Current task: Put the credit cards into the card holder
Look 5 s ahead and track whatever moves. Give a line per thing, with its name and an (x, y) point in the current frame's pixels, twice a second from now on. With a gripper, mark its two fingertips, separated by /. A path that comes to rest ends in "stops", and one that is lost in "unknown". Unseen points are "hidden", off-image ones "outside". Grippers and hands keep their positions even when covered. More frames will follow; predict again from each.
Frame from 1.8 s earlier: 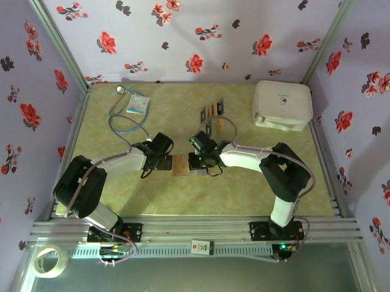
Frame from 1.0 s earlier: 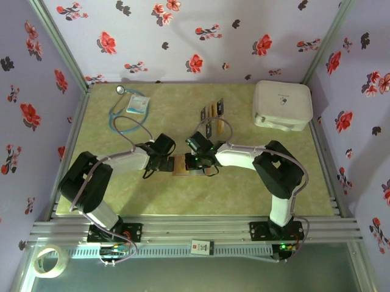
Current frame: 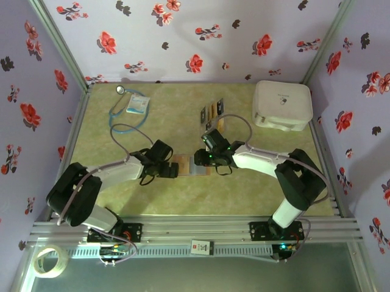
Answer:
robot's left gripper: (153, 169)/(174, 170) (154, 169)/(174, 172) (154, 169)/(175, 172) (153, 169)/(174, 171) (145, 163)/(166, 163) (144, 163)/(165, 163) (142, 165)/(164, 164) (144, 162)/(166, 162) (146, 164)/(167, 164) (147, 163)/(169, 164) (149, 163)/(170, 163)
robot's right gripper: (198, 159)/(206, 160) (199, 163)/(208, 164) (197, 163)/(206, 163) (187, 161)/(195, 162) (175, 163)/(183, 164) (174, 163)/(182, 164) (176, 156)/(185, 157) (208, 157)/(218, 158) (219, 160)/(219, 160) (217, 148)/(223, 148) (208, 126)/(215, 125)

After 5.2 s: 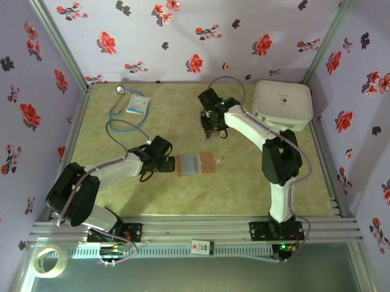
black credit card: (208, 130) (208, 130) (208, 129) (207, 128) (209, 127) (208, 139) (208, 149) (206, 151) (203, 152) stops
robot's left gripper: (148, 164)/(170, 164) (149, 164)/(170, 164) (150, 164)/(171, 164) (149, 164)/(171, 164) (149, 164)/(170, 164) (149, 163)/(170, 164) (160, 160)/(181, 163) (162, 163)/(183, 167) (161, 164)/(182, 167) (163, 163)/(183, 167) (165, 163)/(185, 168)
robot's right gripper: (209, 128)/(215, 127) (209, 129)/(214, 127) (207, 130)/(212, 129) (207, 129)/(209, 129) (208, 128)/(208, 128) (211, 130)/(211, 130) (213, 153)/(213, 153) (210, 152)/(210, 152) (208, 154)/(208, 154) stops

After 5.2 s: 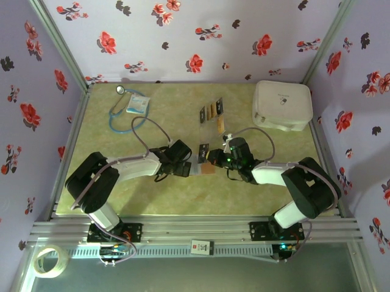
black credit card: (203, 153) (203, 154) (203, 155) (201, 156) (199, 156) stops
robot's right gripper: (208, 155)/(208, 155) (208, 156)/(208, 156) (208, 156)/(208, 156) (207, 157)/(207, 157) (204, 158)/(204, 158) (202, 158)/(202, 158) (202, 160)/(202, 160) stops

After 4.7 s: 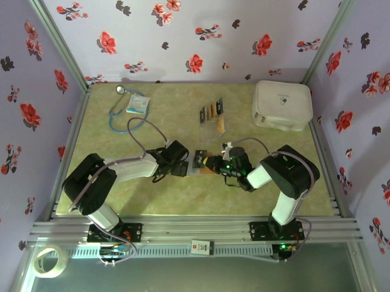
black credit card: (199, 159) (199, 160) (198, 162) (197, 164) (196, 164) (195, 164) (196, 163) (197, 164) (195, 164) (193, 165) (191, 165)
robot's left gripper: (161, 163)/(181, 167) (161, 163)/(181, 167) (161, 163)/(181, 167) (161, 163)/(181, 167) (161, 163)/(181, 167) (160, 163)/(181, 167) (150, 159)/(171, 160) (148, 163)/(170, 164) (152, 164)/(172, 166) stops
robot's right gripper: (205, 161)/(205, 161) (204, 162)/(204, 162) (203, 164)/(203, 164) (203, 166)/(203, 166) (202, 166)/(202, 166) (198, 164)/(201, 166) (197, 161)/(205, 163) (206, 156)/(207, 156) (205, 159)/(205, 159) (201, 162)/(201, 162) (195, 163)/(195, 163)

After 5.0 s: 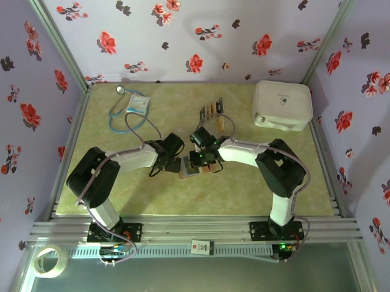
brown leather card holder: (196, 166) (196, 166) (196, 166) (196, 166) (195, 167) (193, 167) (193, 167) (189, 167) stops
black credit card: (191, 165) (191, 165) (191, 165) (191, 165) (189, 166) (187, 167) (186, 167) (181, 167) stops
robot's left gripper: (153, 162)/(174, 166) (153, 162)/(174, 166) (152, 163)/(173, 166) (152, 163)/(173, 165) (152, 163)/(173, 165) (152, 163)/(173, 165) (152, 163)/(173, 165) (142, 162)/(163, 163) (138, 159)/(160, 158) (152, 161)/(172, 161) (161, 164)/(180, 164)
robot's right gripper: (195, 163)/(195, 163) (193, 161)/(194, 161) (199, 157)/(200, 157) (200, 158)/(200, 158) (197, 162)/(198, 162) (194, 163)/(194, 163) (193, 164)/(193, 164) (186, 164)/(191, 164) (195, 153)/(204, 153) (209, 161)/(219, 162) (214, 164)/(214, 164)

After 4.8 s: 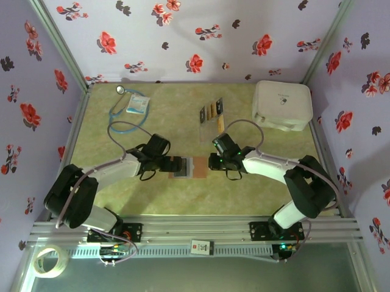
black credit card: (180, 167) (180, 167) (180, 167) (180, 167) (181, 167) (182, 167) hidden hidden hidden (195, 166) (194, 167)
robot's left gripper: (158, 163)/(178, 164) (163, 165)/(182, 165) (165, 165)/(183, 164) (169, 164)/(187, 163) (171, 164)/(189, 163) (172, 158)/(190, 157) (187, 156)/(204, 156) (190, 162)/(207, 160) (189, 162)/(206, 159) (169, 146)/(187, 141) (150, 152)/(168, 145)
robot's right gripper: (212, 163)/(215, 163) (214, 164)/(214, 164) (215, 163)/(215, 163) (214, 163)/(214, 163) (214, 163)/(214, 163) (213, 164)/(213, 164) (212, 164)/(212, 164) (217, 157)/(222, 158) (220, 155)/(225, 157) (197, 161)/(200, 161) (186, 165)/(186, 165)

